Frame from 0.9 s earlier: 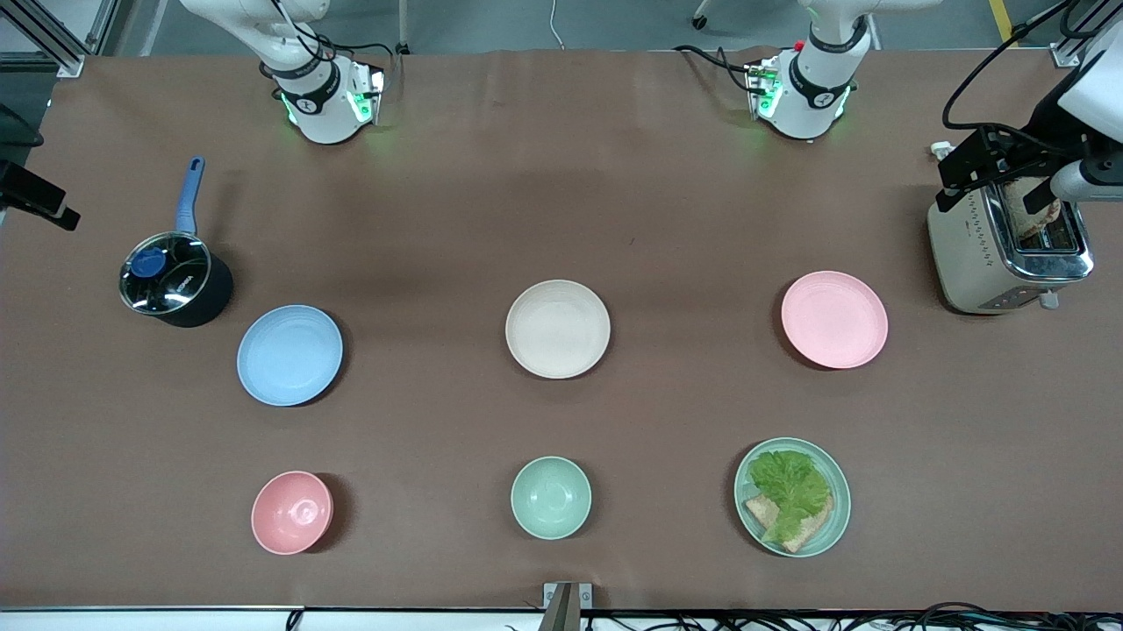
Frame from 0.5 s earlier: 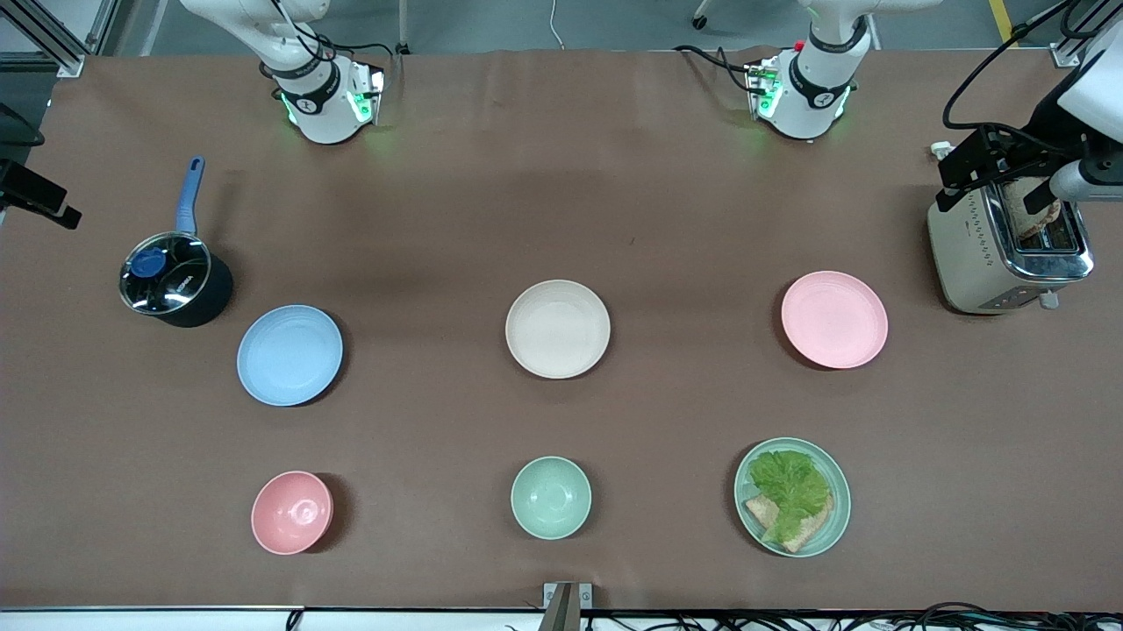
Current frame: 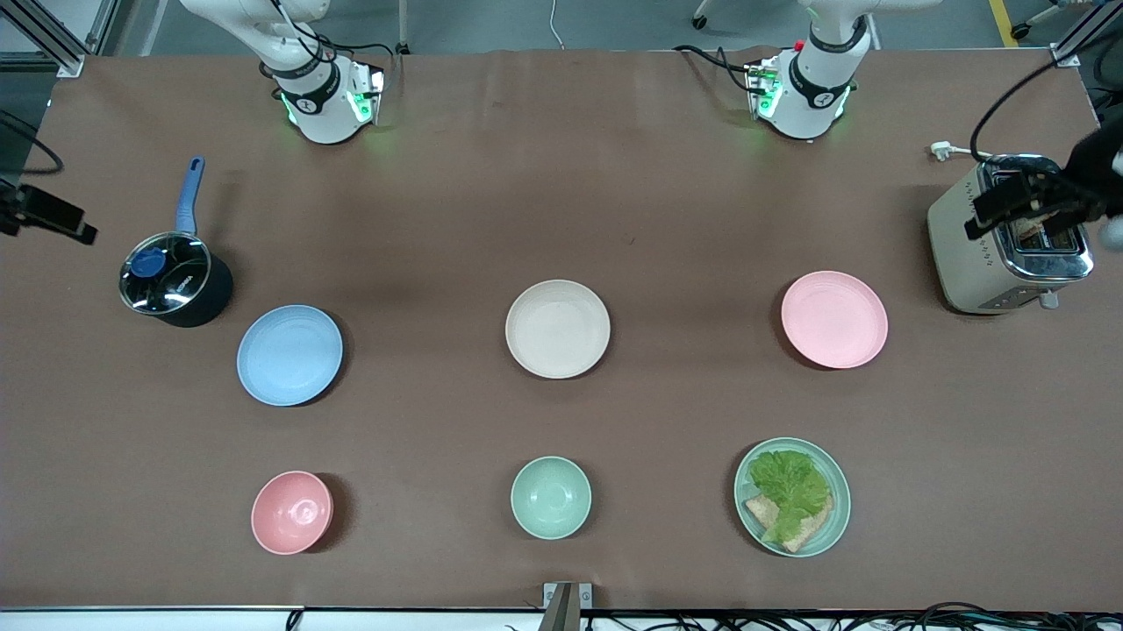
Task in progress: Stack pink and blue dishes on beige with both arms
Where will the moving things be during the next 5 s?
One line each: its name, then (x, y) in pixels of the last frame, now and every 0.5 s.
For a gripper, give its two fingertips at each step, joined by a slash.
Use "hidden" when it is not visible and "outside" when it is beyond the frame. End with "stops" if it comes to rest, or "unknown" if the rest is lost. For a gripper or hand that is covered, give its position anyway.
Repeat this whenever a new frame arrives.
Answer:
pink plate: (833, 319) (833, 319) (833, 319) (833, 320) (837, 322) (824, 308) (733, 278) (623, 281) (565, 311) (556, 326) (556, 328)
blue plate: (290, 354) (290, 354) (290, 354) (290, 354) (291, 353) (275, 351) (262, 351) (280, 350) (319, 345) (382, 333) (434, 324)
robot's left gripper: (970, 233)/(1042, 230) (944, 305)/(1004, 316) (887, 330)/(927, 344) (863, 336)/(891, 347) (875, 341)/(879, 343) (898, 325)/(901, 326) (782, 289)/(785, 291) (657, 290)/(659, 291) (613, 319)/(615, 320) (597, 327)/(603, 327) (597, 330)/(633, 333)
robot's right gripper: (21, 229)/(91, 237) (115, 324)/(172, 330) (198, 347)/(242, 349) (226, 350)/(259, 348) (252, 342)/(268, 341) (237, 342)/(239, 342) (215, 334)/(216, 334) (244, 330)/(246, 330) (268, 326)/(270, 326) (332, 313)/(334, 313) (384, 304)/(387, 304)

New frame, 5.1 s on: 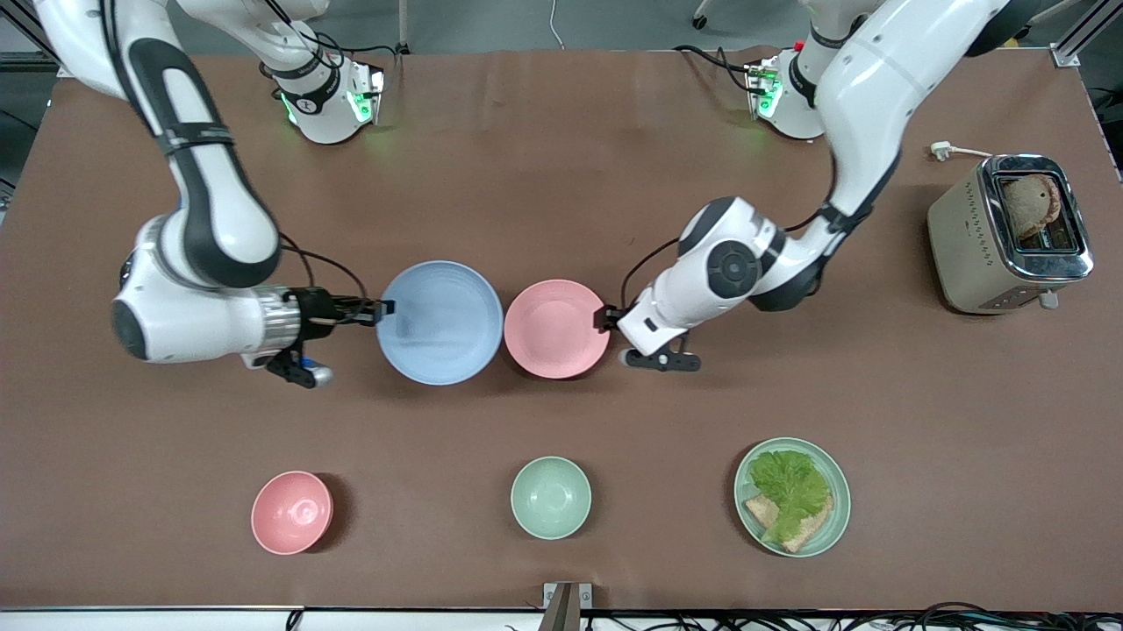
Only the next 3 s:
blue plate: (440, 323) (539, 319) (546, 320) (552, 321) stops
robot's left gripper: (602, 329)/(642, 333) (711, 326)/(767, 326) (880, 289)/(953, 290) (929, 208)/(1010, 211) (973, 203)/(1053, 202) (966, 200)/(1047, 200) (964, 202)/(1043, 201)
robot's right gripper: (392, 304)/(394, 305) (492, 302)/(494, 302) (515, 305)/(518, 305) (518, 302)/(522, 303) (498, 304)/(519, 308) (301, 303)/(352, 308) (98, 260)/(161, 272)

